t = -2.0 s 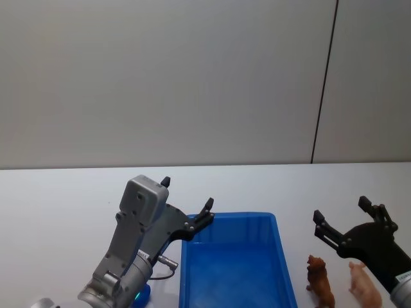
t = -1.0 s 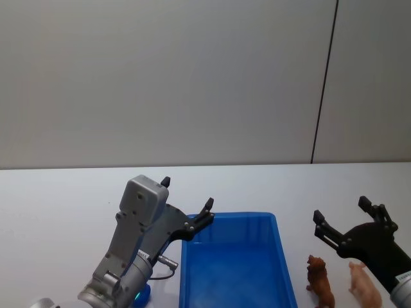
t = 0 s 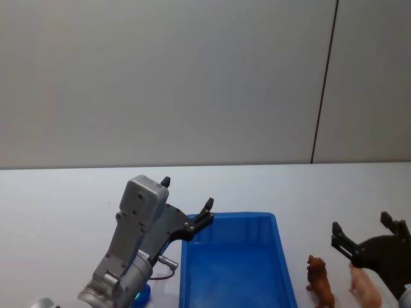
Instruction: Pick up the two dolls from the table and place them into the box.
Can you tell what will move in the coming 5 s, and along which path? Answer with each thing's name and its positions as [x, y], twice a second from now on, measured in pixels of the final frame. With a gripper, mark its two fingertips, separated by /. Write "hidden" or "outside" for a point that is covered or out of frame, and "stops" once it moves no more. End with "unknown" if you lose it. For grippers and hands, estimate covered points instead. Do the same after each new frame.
pink toy pig: [365, 287] [365, 287] [365, 287] [365, 287] [363, 277] [356, 257] [321, 235] [267, 263] [240, 280] [214, 296] [214, 296]
robot's right gripper: [336, 228]/[381, 218] [351, 251]/[397, 242] [355, 277]/[399, 269] [354, 294]/[390, 287] [359, 295]/[375, 291] [349, 268]/[366, 264] [316, 247]/[332, 241] [268, 253]/[285, 242] [255, 261]/[288, 241] [286, 250]/[326, 231] [320, 265]/[363, 250]

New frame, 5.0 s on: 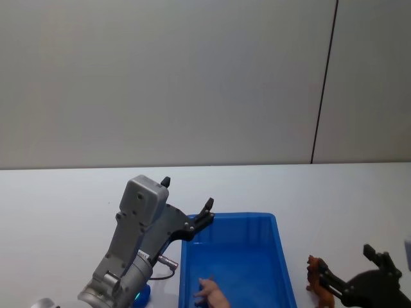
brown toy lion: [320, 284] [320, 284] [320, 284] [317, 275] [315, 267] [292, 245] [255, 252] [246, 274] stops
robot's left gripper: [167, 179]/[208, 199] [167, 179]/[208, 199] [167, 179]/[208, 199] [167, 179]/[208, 199] [167, 179]/[208, 199] [167, 179]/[208, 199] [167, 179]/[208, 199] [167, 179]/[208, 199] [167, 179]/[208, 199] [167, 179]/[208, 199] [157, 189]/[199, 208]
robot's right gripper: [320, 265]/[363, 250] [326, 290]/[368, 278] [309, 299]/[348, 286] [311, 301]/[332, 294] [315, 290]/[326, 286] [291, 256]/[303, 251] [252, 243]/[270, 233] [247, 240]/[281, 223] [286, 233]/[327, 220] [327, 236]/[372, 228] [340, 238]/[387, 231]

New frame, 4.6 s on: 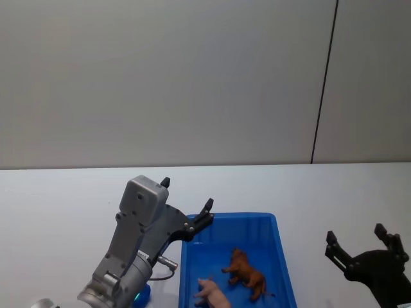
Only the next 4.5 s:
rounded blue toy: [137, 291] [137, 291] [137, 291] [137, 291] [137, 291] [136, 291] [137, 280] [147, 256] [174, 237] [202, 230]
robot's left gripper: [166, 180]/[208, 200] [152, 194]/[193, 212] [130, 220]/[171, 232] [117, 244]/[158, 254] [113, 264]/[152, 272] [125, 274]/[146, 279] [130, 270]/[141, 273] [142, 241]/[149, 244] [173, 222]/[178, 224] [206, 207]/[223, 218]
robot's right gripper: [331, 237]/[377, 229] [342, 238]/[388, 232] [344, 238]/[391, 233] stops

